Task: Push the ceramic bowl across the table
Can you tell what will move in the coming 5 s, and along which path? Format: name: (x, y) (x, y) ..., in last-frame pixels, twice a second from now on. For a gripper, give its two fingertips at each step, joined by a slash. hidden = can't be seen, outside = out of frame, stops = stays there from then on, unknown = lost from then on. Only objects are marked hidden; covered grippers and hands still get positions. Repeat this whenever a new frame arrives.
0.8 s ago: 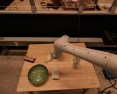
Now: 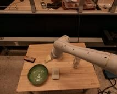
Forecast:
robot's right gripper: (58, 59)/(46, 62) (58, 59)/(46, 62) (58, 59)/(46, 62) (56, 59)/(44, 62) (46, 61)/(36, 63) (40, 64)/(36, 65) (40, 64)/(36, 65) (39, 66)/(35, 68) (40, 67)/(37, 69) (40, 70)/(36, 72) (45, 70)/(41, 71)

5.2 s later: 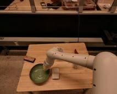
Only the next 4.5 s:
green ceramic bowl: (40, 74) (41, 73) (42, 73) (45, 72) (49, 71) (53, 71) (57, 72) (61, 73) (65, 74) (67, 74)
gray rectangular sponge: (56, 74) (56, 74) (56, 74) (58, 74) (61, 75) (65, 76) (69, 78) (73, 79) (77, 81) (78, 82)
robot's right gripper: (46, 69)/(43, 70) (49, 68)/(45, 70) (50, 69)/(46, 71) (52, 70)/(48, 71) (57, 70)/(53, 72) (60, 71)/(57, 72) (65, 73)/(61, 73) (70, 75)/(66, 75) (73, 76)/(69, 77) (75, 77)/(70, 78)

